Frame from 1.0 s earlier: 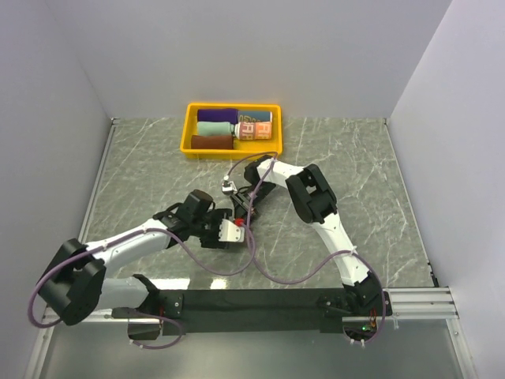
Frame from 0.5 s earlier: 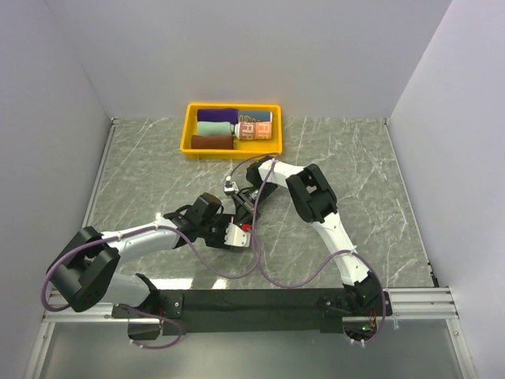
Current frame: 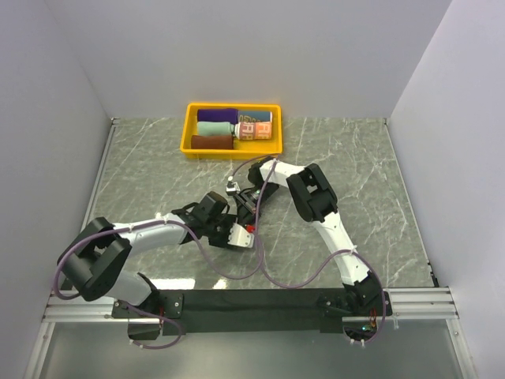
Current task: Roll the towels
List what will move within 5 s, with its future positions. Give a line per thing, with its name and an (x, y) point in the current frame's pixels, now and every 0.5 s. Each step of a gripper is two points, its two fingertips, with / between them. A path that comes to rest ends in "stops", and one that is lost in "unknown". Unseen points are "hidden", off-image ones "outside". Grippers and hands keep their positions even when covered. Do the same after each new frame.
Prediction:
yellow patterned rolled towel: hidden hidden (243, 202) (255, 136) (255, 142) stops
robot's left gripper: (234, 227)/(231, 241) (234, 234)/(233, 237) (245, 191)/(246, 195) (254, 130)/(255, 134) (253, 144)/(253, 147) (252, 138)/(253, 148) (253, 135)/(255, 148) (252, 132)/(255, 149) (227, 115)/(239, 139) (180, 161)/(202, 171) unknown
robot's right gripper: (237, 233)/(237, 234) (253, 215)/(259, 218) (302, 190)/(308, 193) (314, 193)/(321, 197) (313, 193)/(319, 198) (312, 192)/(318, 198) (311, 192)/(317, 198) (311, 192)/(316, 199) (315, 182)/(323, 186) (324, 199)/(341, 198) unknown

